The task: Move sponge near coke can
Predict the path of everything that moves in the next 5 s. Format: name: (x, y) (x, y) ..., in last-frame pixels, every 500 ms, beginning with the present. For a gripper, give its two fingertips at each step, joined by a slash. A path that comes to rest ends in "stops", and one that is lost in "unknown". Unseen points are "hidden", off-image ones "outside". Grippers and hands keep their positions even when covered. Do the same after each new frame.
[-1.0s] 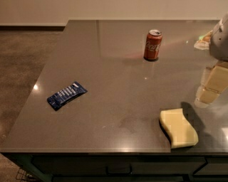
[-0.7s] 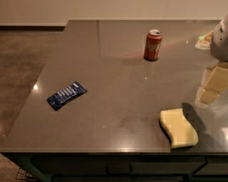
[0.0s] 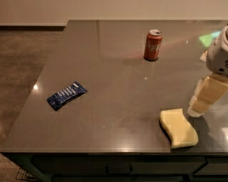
yellow sponge: (178, 128) (178, 128) (178, 128) (178, 128) (178, 128) (178, 126) (177, 119) (178, 103) (180, 86) (181, 71) (177, 68)
robot gripper with tan fingers: (193, 113)/(203, 58) (187, 119)/(204, 69) (180, 125)/(202, 79) (175, 130)/(200, 87) (171, 136)/(197, 95) (171, 138)/(192, 105) (176, 133)/(185, 119) (179, 114)/(187, 102) (181, 96)/(188, 84) (182, 79)/(189, 69) (178, 76)/(185, 66)

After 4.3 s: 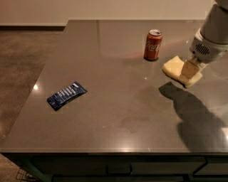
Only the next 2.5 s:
yellow sponge: (182, 71) (179, 69) (175, 66) (171, 65) (166, 66) (165, 65)
robot gripper with tan fingers: (183, 80)/(190, 70) (179, 77)/(186, 67) (176, 73)/(183, 64) (171, 71)/(178, 63) (167, 72)/(173, 63) (165, 72)/(173, 62)

